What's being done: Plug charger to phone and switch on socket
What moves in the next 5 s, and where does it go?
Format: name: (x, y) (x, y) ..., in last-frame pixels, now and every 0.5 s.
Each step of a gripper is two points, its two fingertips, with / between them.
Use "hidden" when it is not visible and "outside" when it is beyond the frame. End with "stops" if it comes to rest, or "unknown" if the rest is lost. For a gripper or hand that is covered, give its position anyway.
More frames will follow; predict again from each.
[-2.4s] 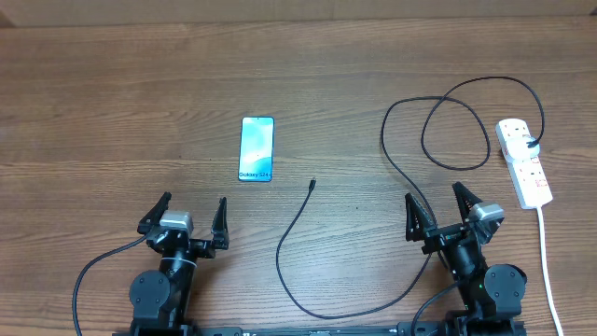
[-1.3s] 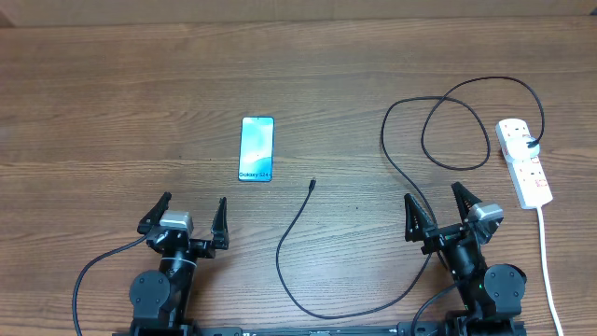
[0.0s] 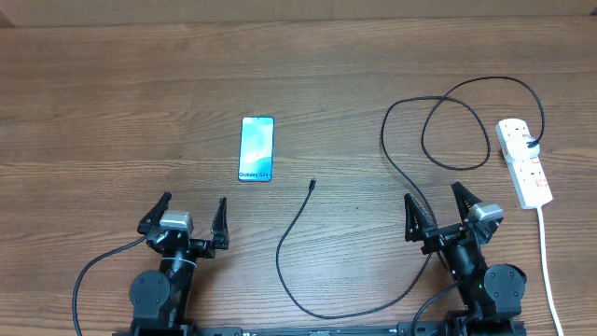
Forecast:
robot's left gripper: (169, 195)/(219, 199) (169, 195)/(219, 199) (169, 195)/(219, 199) (169, 195)/(219, 199) (169, 195)/(219, 199) (169, 195)/(219, 199) (169, 195)/(219, 199) (169, 195)/(219, 199) (169, 195)/(219, 199) (160, 186)/(214, 192) (93, 158)/(173, 168)

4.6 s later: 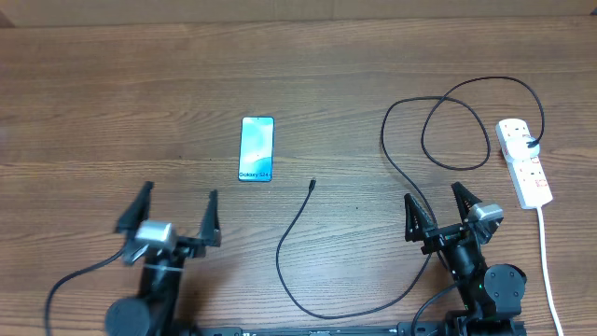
robot's left gripper: (148, 183)/(207, 190) (87, 137)/(169, 149) (131, 65)/(199, 73) (205, 70)/(244, 70) (242, 102)/(246, 101) (241, 115)/(267, 106) (253, 123)/(288, 119) (296, 115)/(314, 117) (317, 118)/(331, 129) (309, 117)/(324, 128) (271, 128)/(287, 127)

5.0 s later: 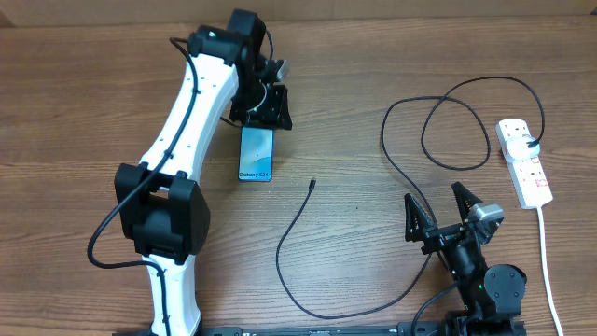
blue-screen smartphone: (257, 149) (256, 151) (255, 153) (255, 155) (255, 158) (256, 157) (259, 156) (266, 157) (275, 159) stops
robot's left gripper: (271, 128)/(287, 127) (235, 149)/(278, 147) (235, 158)/(273, 156) (235, 167)/(272, 165) (233, 161)/(274, 160) (237, 161)/(273, 160) (242, 160)/(275, 160) (249, 157)/(279, 158) (258, 158)/(296, 156) (251, 160)/(291, 159) (262, 151)/(301, 153)
robot's right gripper: (410, 195)/(454, 185) (410, 195)/(454, 185) (410, 195)/(454, 185) (410, 195)/(454, 185) (410, 195)/(454, 185) (410, 195)/(454, 185) (409, 196)/(453, 185) (403, 199)/(441, 187) (384, 191)/(412, 194) (362, 153)/(383, 162) (308, 167)/(339, 168)

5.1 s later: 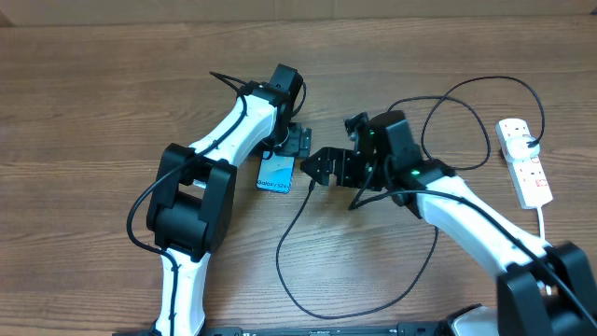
robot's left gripper: (261, 152)/(300, 154) (260, 158)/(287, 160) (258, 163)/(285, 165) (260, 164)/(285, 162) (256, 158)/(293, 154) (263, 151)/(299, 154) (262, 157)/(291, 160) (247, 163)/(277, 157) (250, 151)/(289, 148) (257, 158)/(295, 165) (262, 165)/(285, 168)
robot's right gripper: (303, 168)/(334, 171) (281, 178)/(309, 182) (266, 175)/(297, 179) (269, 166)/(300, 170) (265, 164)/(291, 169) (268, 168)/(295, 179) (264, 170)/(291, 181) stops

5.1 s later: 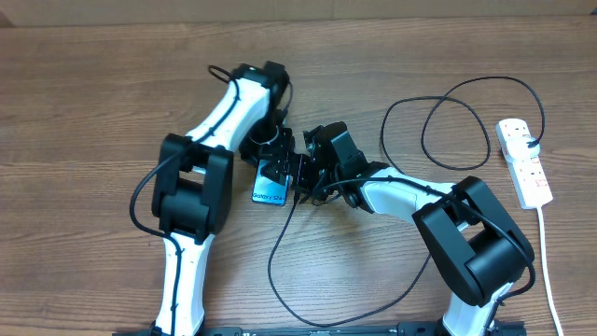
blue-screen smartphone: (272, 172) (278, 160) (280, 160) (279, 157) (289, 139) (293, 128) (291, 129) (293, 131) (305, 123) (309, 118) (309, 120)
robot's left gripper: (261, 166)/(284, 167) (262, 169)/(293, 165) (267, 155)/(303, 153) (267, 155)/(304, 154) (283, 140)/(301, 135) (310, 116)/(316, 106) (315, 113)/(318, 104) (317, 117)/(320, 107) (316, 123)/(322, 113) (317, 122)/(321, 117) (319, 117)/(321, 114)
robot's right gripper: (265, 174)/(294, 185) (256, 169)/(283, 178) (270, 166)/(290, 172) (280, 169)/(284, 170) (294, 149)/(294, 149) (288, 144)/(289, 144) (288, 146)/(288, 147) (292, 147)/(292, 147) (305, 138)/(305, 138) stops

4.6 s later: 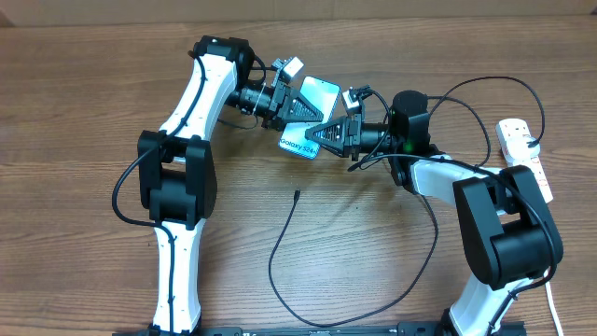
blue-screen smartphone: (309, 118) (309, 120) (308, 123) (308, 125) (290, 127) (272, 129) (261, 134) (238, 135) (241, 169) (271, 212) (295, 221)
robot's left gripper: (317, 121)/(321, 116) (319, 118)/(321, 115) (319, 118)/(321, 115) (319, 118)/(321, 116) (315, 117)/(315, 117) (279, 125)/(279, 124) (266, 128)/(267, 128) (226, 119)/(226, 118) (251, 159)/(251, 158) (280, 222)/(280, 221) (303, 221)/(303, 221)
robot's right gripper: (307, 136)/(307, 136) (307, 140)/(307, 140) (307, 142)/(307, 142) (307, 145)/(307, 145) (307, 140)/(308, 152) (314, 131)/(313, 148) (312, 143)/(321, 169) (326, 164)/(362, 181) (305, 194)/(348, 198) (377, 154)/(417, 176) (383, 152)/(422, 174)

